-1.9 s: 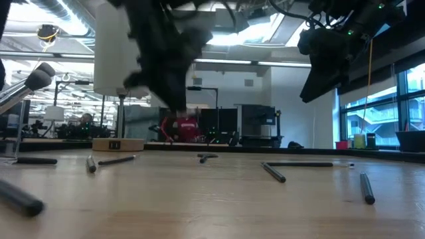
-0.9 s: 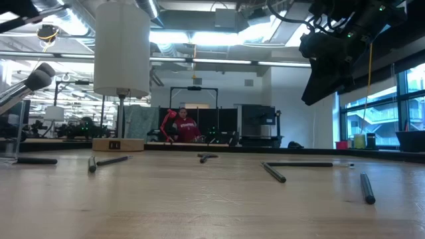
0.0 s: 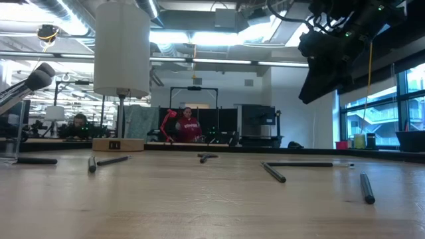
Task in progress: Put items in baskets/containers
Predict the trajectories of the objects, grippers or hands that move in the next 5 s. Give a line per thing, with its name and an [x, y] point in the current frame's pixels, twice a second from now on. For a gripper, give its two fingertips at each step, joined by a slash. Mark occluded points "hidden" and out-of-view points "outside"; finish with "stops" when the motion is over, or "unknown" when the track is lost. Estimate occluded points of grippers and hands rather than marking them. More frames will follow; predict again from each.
black makeup brush: hidden hidden hidden hidden hidden hidden hidden [21, 202] [69, 185] [220, 100] [255, 78]
robot's left gripper: outside [106, 9]/outside [124, 8]/[130, 3] [124, 14]/[129, 10] [123, 15]/[128, 11] [123, 15]/[128, 11] [123, 15]/[128, 11] [122, 18]/[127, 15] [121, 18]/[125, 14] [120, 20]/[125, 16] [125, 23]/[130, 19]
robot's right gripper: [300, 102]/[304, 105] [232, 65]/[234, 76] [87, 78]/[105, 92] outside outside outside outside outside [48, 188]/[55, 186] [231, 95]/[232, 94] [265, 90]/[266, 91]

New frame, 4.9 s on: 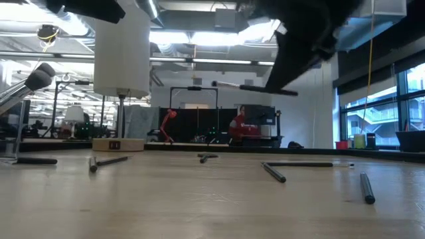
black makeup brush: [255, 89] [254, 33] hidden hidden hidden hidden [245, 7] [233, 17] [183, 40] [84, 36] [14, 21]
robot's left gripper: [121, 22]/[126, 18] [161, 52]/[168, 50] [224, 59]/[232, 56] [244, 30]/[250, 22] [243, 14]/outside outside outside outside [206, 34]/[207, 32] [107, 34]/[107, 30] [1, 32]/outside
robot's right gripper: [268, 93]/[269, 93] [261, 46]/[261, 49] [259, 4]/[258, 7] outside [277, 5]/[276, 8] [261, 8]/[260, 11] [246, 13]/[245, 16] [246, 15]/[245, 18] [236, 69]/[236, 82] [239, 87]/[240, 99] [239, 86]/[240, 99]

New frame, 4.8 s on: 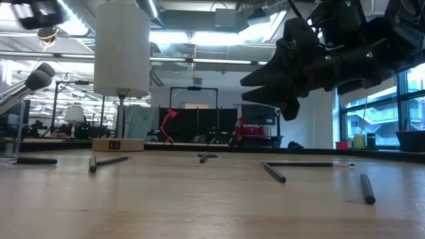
black makeup brush: [20, 7] [7, 37] [4, 45] hidden hidden hidden hidden hidden hidden hidden hidden
black makeup brush: [93, 164] [93, 164] [93, 164] [93, 164] [93, 164] [93, 164] [93, 164] [93, 164] [92, 164] [91, 164] [77, 163]
robot's left gripper: outside [8, 40]/[6, 36] outside outside [61, 45]/[59, 29] [151, 74]/[158, 65] [107, 106]/[125, 101] [121, 122]/[132, 121] [87, 151]/[104, 154] [80, 160]/[97, 164] [97, 163]/[103, 164]
robot's right gripper: [239, 86]/[240, 99] [239, 86]/[240, 99] [240, 85]/[240, 99] [240, 85]/[240, 98] [237, 73]/[238, 88] [265, 67]/[267, 80] [285, 94]/[290, 101] [281, 85]/[284, 93] stops

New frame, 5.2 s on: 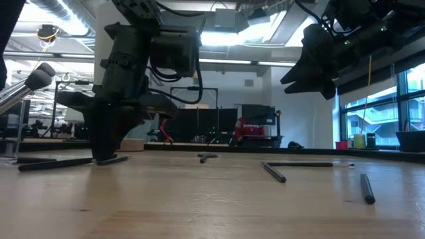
black makeup brush: [68, 163] [71, 162] [85, 122] [103, 56] [118, 3] hidden [15, 9] hidden hidden hidden hidden
thin black makeup brush: [115, 161] [119, 160] [139, 160] [169, 160] [193, 160] stops
robot's left gripper: [102, 164]/[105, 164] [103, 164]/[106, 165] [140, 118]/[142, 118] [171, 15]/[173, 13] outside outside [31, 1]/outside outside outside outside [82, 44]/[90, 41]

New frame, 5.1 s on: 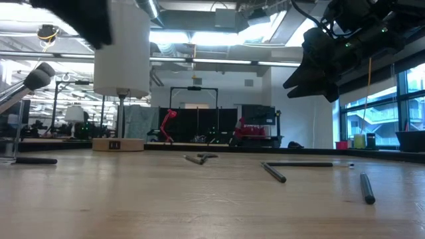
black and silver makeup brush: [15, 161] [15, 161] [15, 161] [15, 161] [15, 161] [15, 160] [16, 158] [98, 160] [161, 163] stops
robot's left gripper: [102, 50]/[110, 46] [123, 12]/[130, 2] outside [117, 16]/[121, 16] [111, 23]/[115, 23] [115, 22]/[119, 22] [111, 27]/[114, 26] [97, 26]/[99, 26] stops
robot's right gripper: [284, 91]/[288, 99] [277, 84]/[279, 93] [202, 61]/[204, 73] [79, 96]/[96, 103] [34, 137]/[57, 139] [39, 161]/[55, 159] [61, 170]/[64, 169] [148, 162]/[149, 160] [207, 172]/[208, 169] [162, 146]/[167, 143] [152, 164]/[162, 162]

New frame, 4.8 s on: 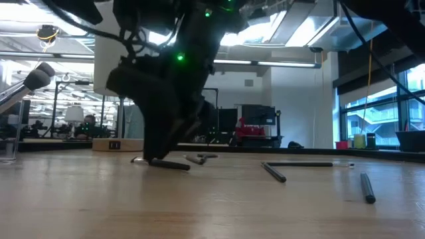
black and silver makeup brush: [161, 164] [165, 163] [181, 153] [227, 113] [233, 83] [238, 53] [246, 28] [257, 22] [262, 13] stops
robot's left gripper: [98, 24]/[101, 23] [100, 22]/[103, 21] [96, 26]/[99, 25] [96, 29]/[99, 28] [151, 54]/[154, 54] [176, 100]/[182, 99] [219, 43]/[231, 31] [238, 9]/outside [250, 2]/outside outside [261, 7]/outside
robot's right gripper: [148, 154]/[158, 153] [162, 175]/[165, 174] [170, 148]/[172, 148] [230, 118]/[231, 119] [223, 48]/[223, 50] [238, 19]/[237, 23] [245, 22]/[244, 26] [256, 18]/[255, 22] [259, 9]/[258, 12] stops

